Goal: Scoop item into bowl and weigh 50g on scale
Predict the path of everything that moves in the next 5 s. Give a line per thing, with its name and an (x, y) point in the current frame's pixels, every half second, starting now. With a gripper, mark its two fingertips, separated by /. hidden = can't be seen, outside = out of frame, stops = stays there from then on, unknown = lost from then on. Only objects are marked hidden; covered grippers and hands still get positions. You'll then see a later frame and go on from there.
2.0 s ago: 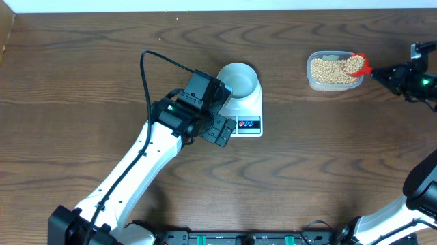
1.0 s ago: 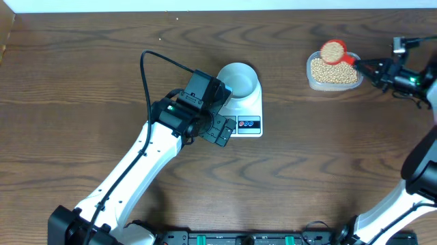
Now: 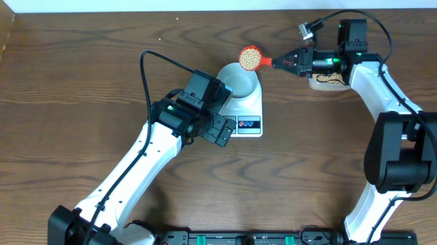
red measuring scoop: (254, 59) (251, 64) (248, 68) (249, 68) (247, 69) (246, 69) (246, 69) (245, 69) (244, 70) (242, 71) (240, 72)
robot's right gripper: (273, 63)/(273, 63) (261, 73)/(261, 73) (258, 72)/(258, 72) (259, 72)/(259, 72) (254, 74)/(254, 74) (255, 74)/(255, 74) (255, 74)/(255, 74) (255, 74)/(255, 74) (255, 74)/(255, 74) (255, 76)/(255, 76) (252, 78)/(252, 78)

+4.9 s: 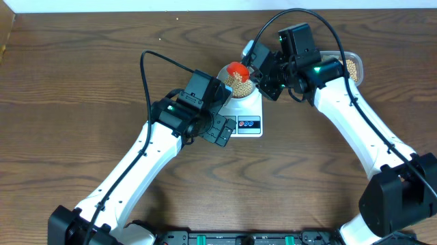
red measuring scoop: (240, 72) (240, 71) (255, 56) (308, 58) (352, 58) (356, 53) (360, 48) (361, 55) (356, 65) (341, 69) (336, 70)
robot's right gripper: (252, 78)/(252, 78) (251, 77)/(251, 77) (271, 61)/(271, 61) (330, 65)/(330, 65) (357, 64)/(357, 64) (364, 51)/(364, 51) (365, 54)/(365, 54) (361, 65)/(361, 65) (361, 69)/(361, 69) (345, 73)/(345, 73) (338, 74)/(338, 74)

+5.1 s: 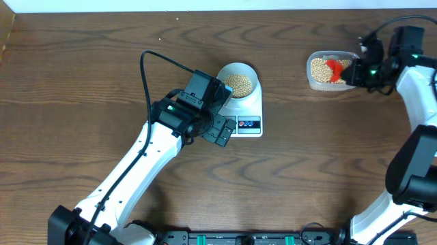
red measuring scoop: (335, 70) (337, 68) (332, 62) (302, 54) (260, 55) (245, 63) (244, 65) (243, 66) (241, 69) (239, 71) (238, 72)
robot's right gripper: (342, 74)/(342, 74) (353, 71)/(353, 71) (348, 65)/(348, 65) (319, 58)/(319, 58) (273, 59)/(273, 59) (255, 68)/(255, 68) (256, 69)/(256, 69) (257, 72)/(257, 72) (254, 73)/(254, 73) (251, 74)/(251, 74) (251, 74)/(251, 74)

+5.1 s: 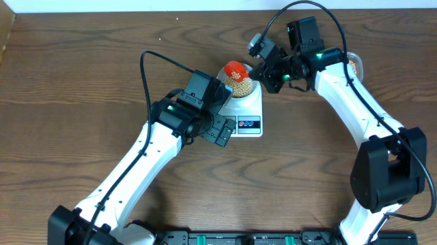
red measuring scoop: (238, 72) (238, 73) (239, 74) (239, 75) (239, 74) (238, 69) (237, 67) (265, 38) (292, 37) (319, 42) (343, 46)
robot's right gripper: (251, 75)/(251, 75) (252, 77)/(252, 77) (253, 77)/(253, 77) (253, 78)/(253, 78) (253, 78)/(253, 78) (252, 72)/(252, 72) (252, 71)/(252, 71) (276, 46)/(276, 46) (341, 40)/(341, 40) (350, 50)/(350, 50) (351, 53)/(351, 53)

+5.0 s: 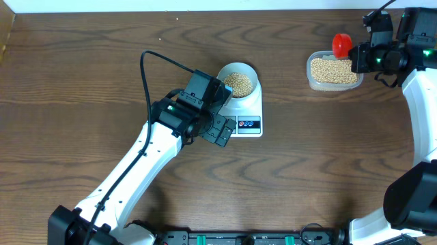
red measuring scoop: (343, 46) (335, 54) (332, 56) (333, 54) (332, 55) (332, 60) (328, 66) (328, 67) (332, 60) (327, 55) (293, 53)
robot's right gripper: (351, 53)/(351, 53) (343, 60)/(343, 60) (339, 63)/(339, 63) (340, 58)/(340, 58) (338, 60)/(338, 60) (338, 64)/(338, 64) (336, 69)/(336, 69) (335, 70)/(335, 70) (340, 64)/(340, 64) (341, 60)/(341, 60) (307, 58)/(307, 58)

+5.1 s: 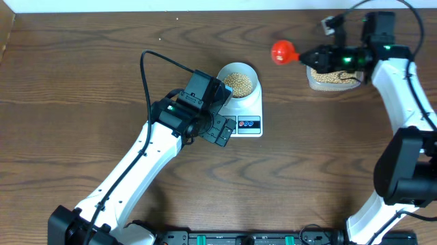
red measuring scoop: (285, 53) (261, 58) (247, 60) (240, 61) (234, 62) (239, 49) (289, 37) (312, 42) (331, 46) (329, 53) (327, 60)
robot's right gripper: (298, 57)/(298, 57) (273, 62)/(273, 62) (258, 63)/(258, 63) (249, 63)/(249, 63) (248, 67)/(248, 67) (254, 55)/(254, 55) (301, 46)/(301, 46) (315, 46)/(315, 46) (339, 59)/(339, 59) (335, 68)/(335, 68) (333, 70)/(333, 70)

